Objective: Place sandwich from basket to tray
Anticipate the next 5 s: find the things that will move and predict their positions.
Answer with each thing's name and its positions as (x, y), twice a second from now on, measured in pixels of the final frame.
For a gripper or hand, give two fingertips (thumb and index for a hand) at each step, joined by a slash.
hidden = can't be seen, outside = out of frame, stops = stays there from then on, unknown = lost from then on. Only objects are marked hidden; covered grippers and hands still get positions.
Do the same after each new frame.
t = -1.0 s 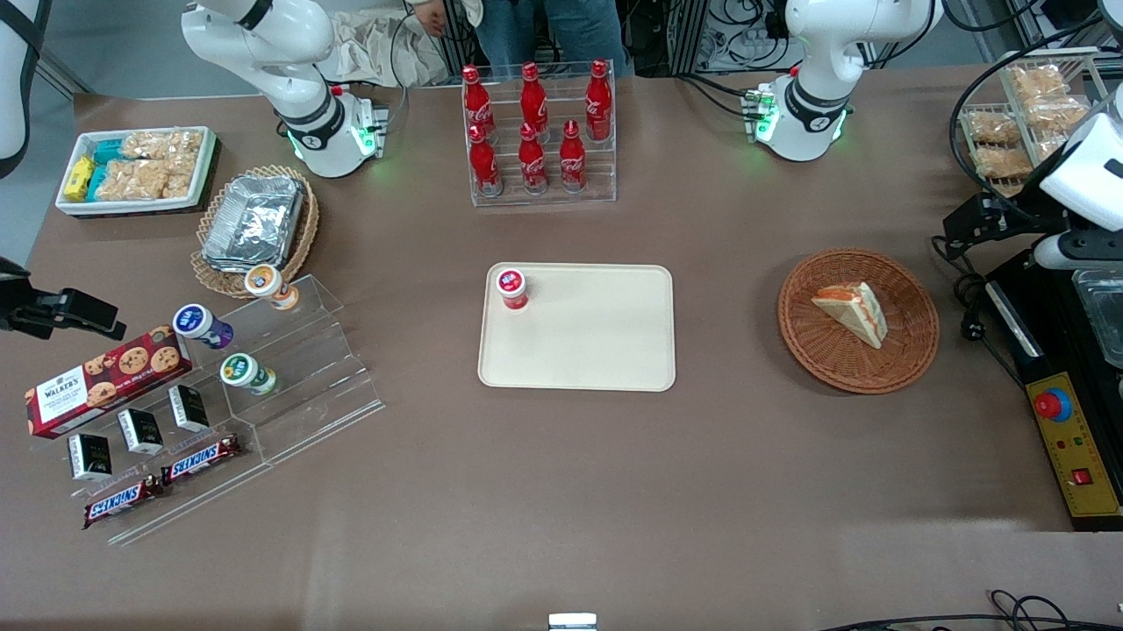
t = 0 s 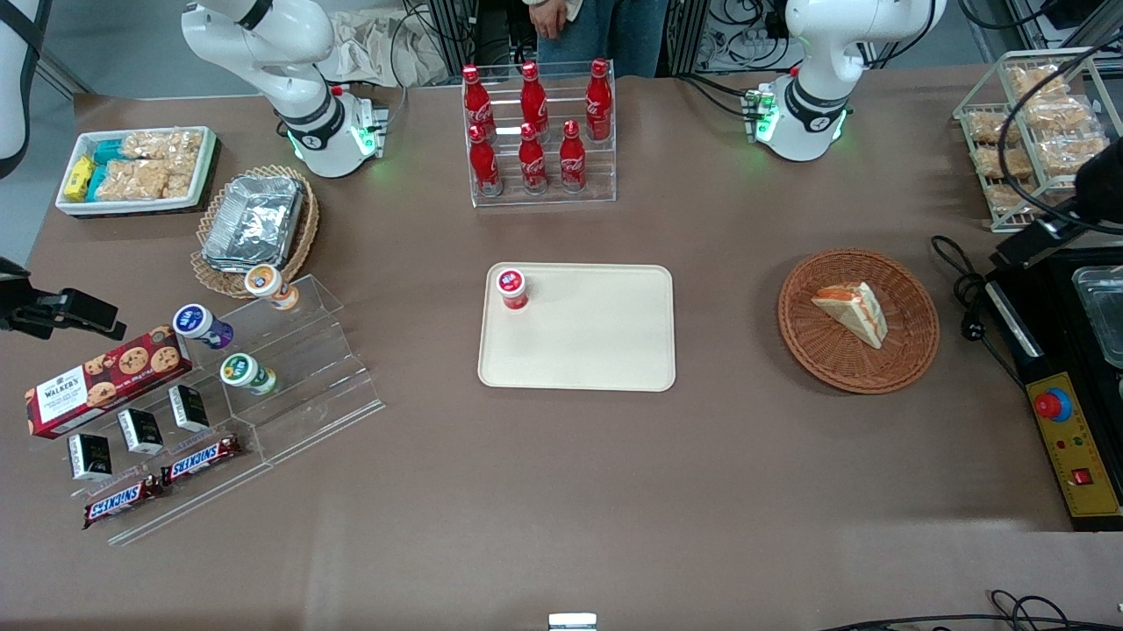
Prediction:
triangular sandwich: (853, 312) (853, 312) (853, 312) (853, 312) (863, 314) (873, 316) (872, 317) (802, 318) (732, 319) (674, 321) (660, 328)
right gripper: (997, 249)/(1002, 266) (1003, 255)/(1010, 270) (927, 289)/(935, 303) (871, 307)/(881, 323) (869, 307)/(879, 322) (871, 305)/(881, 319) (862, 304)/(873, 317) (791, 307)/(808, 316) (720, 310)/(742, 315) (662, 314)/(688, 316) (648, 324)/(674, 326)
person's hand: (563, 23)/(555, 37) (527, 31)/(520, 46) (505, 15)/(494, 24) outside outside outside outside outside outside outside outside

